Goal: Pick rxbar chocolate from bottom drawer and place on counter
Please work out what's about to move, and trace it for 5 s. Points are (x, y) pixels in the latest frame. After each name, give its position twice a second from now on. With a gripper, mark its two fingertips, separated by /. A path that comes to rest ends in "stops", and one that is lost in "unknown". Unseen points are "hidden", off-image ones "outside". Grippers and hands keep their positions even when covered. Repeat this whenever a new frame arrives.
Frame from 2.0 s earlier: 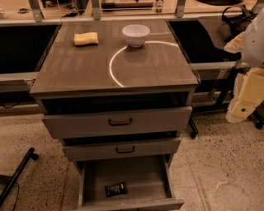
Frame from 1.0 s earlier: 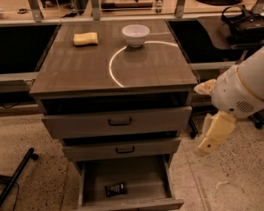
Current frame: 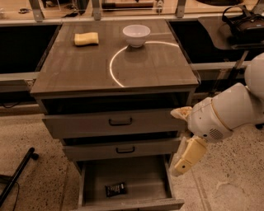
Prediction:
robot gripper with yellow fingers: (171, 113)/(174, 174) (164, 123)/(167, 183) (150, 144)/(148, 201) (145, 149)/(144, 204) (141, 154)/(140, 207) (142, 160)/(141, 208) (143, 165)/(142, 208) (141, 166)/(139, 207) (138, 167)/(136, 206) (133, 168)/(131, 206) (130, 167)/(128, 204)

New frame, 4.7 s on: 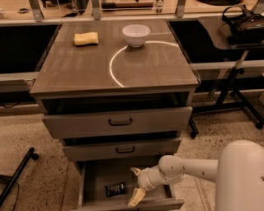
robot gripper with yellow fingers: (131, 169)/(130, 206) (129, 167)/(127, 203) (127, 165)/(125, 200) (125, 164)/(123, 198) (124, 165)/(122, 198) (122, 166)/(121, 198) (119, 168)/(120, 199) (117, 170)/(118, 201) (116, 171)/(116, 202) (116, 172)/(115, 200) (115, 174)/(114, 197)

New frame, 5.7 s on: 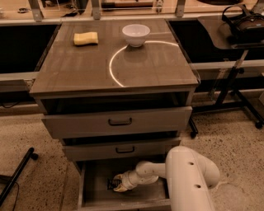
black rxbar chocolate bar: (117, 184) (120, 182) (122, 181) (123, 182) (124, 183) (123, 184) (123, 184) (123, 183) (123, 183) (124, 183) (125, 179)
robot gripper with yellow fingers: (114, 178)/(114, 190) (117, 176)/(117, 188) (118, 176)/(118, 188) (119, 176)/(120, 188) (120, 177)/(121, 190) (119, 178)/(121, 192) (118, 177)/(121, 192) (118, 176)/(121, 191) (118, 176)/(122, 192) (118, 175)/(124, 192) (118, 171)/(124, 189)

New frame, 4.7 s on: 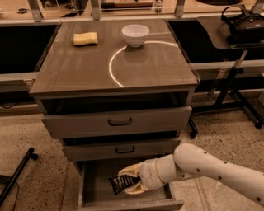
black rxbar chocolate bar: (125, 182) (125, 178) (129, 159) (138, 134) (141, 122) (142, 114) (143, 96) (143, 78) (143, 61) (143, 50) (141, 50)
robot gripper with yellow fingers: (118, 174)/(124, 191) (118, 170)/(124, 187) (121, 151)/(129, 169) (129, 126)/(136, 145) (133, 113)/(139, 132) (133, 104)/(139, 124) (134, 85)/(138, 105) (135, 69)/(138, 87) (136, 53)/(139, 70) (137, 41)/(138, 58) (135, 41)/(136, 57)

